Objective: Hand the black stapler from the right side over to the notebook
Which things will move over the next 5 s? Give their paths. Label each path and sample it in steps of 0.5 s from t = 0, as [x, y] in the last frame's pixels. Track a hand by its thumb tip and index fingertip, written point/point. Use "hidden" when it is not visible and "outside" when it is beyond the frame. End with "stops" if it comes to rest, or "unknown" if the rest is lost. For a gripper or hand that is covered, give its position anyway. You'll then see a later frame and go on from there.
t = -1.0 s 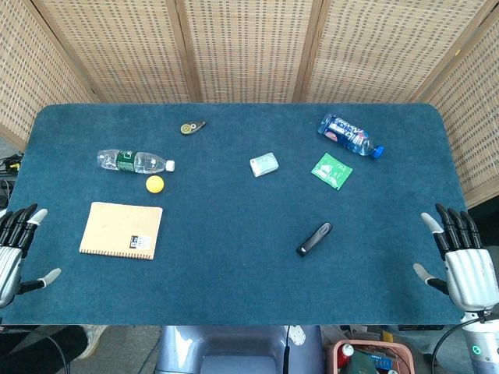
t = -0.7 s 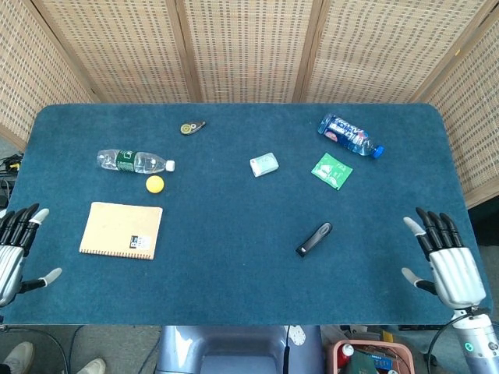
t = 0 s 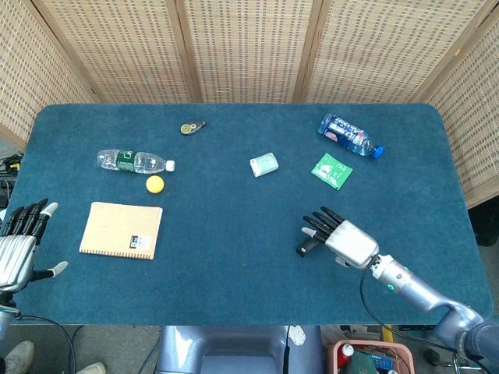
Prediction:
black stapler: [314, 239] [314, 239] [312, 237] [278, 214] [251, 204] [239, 217] stops
left robot hand: [67, 263]/[57, 203] [70, 259]/[60, 201] [69, 258]/[55, 199] [64, 256]/[50, 196] [59, 254]/[44, 192] [58, 252]/[42, 192] [60, 255]/[46, 194] [72, 250]/[60, 190] [113, 238]/[111, 180] [185, 232]/[194, 178] [231, 233]/[238, 189]
right robot hand: [336, 259]/[302, 229] [315, 252]/[290, 238] [306, 248]/[292, 236] [273, 226]/[260, 212] [246, 216]/[232, 199] [228, 224]/[219, 209] [222, 223]/[218, 189] [283, 213]/[271, 170] [364, 230]/[360, 181] [415, 249]/[423, 200] [419, 246]/[432, 196]

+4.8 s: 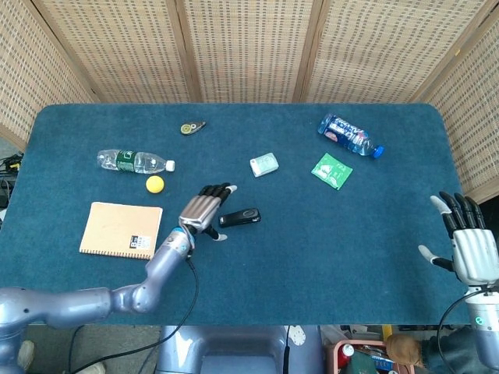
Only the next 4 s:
black stapler: [239, 217] [239, 216] [239, 215] [237, 208] [190, 199] [109, 219] [116, 224] [122, 228] [122, 228]
left robot hand: [227, 237]/[236, 187] [237, 228]/[241, 193] [245, 220]/[244, 197] [245, 213]/[242, 191] [195, 204]/[192, 181] [112, 222]/[108, 199] [119, 228]/[115, 206] [124, 231]/[122, 210] [127, 242]/[123, 192]

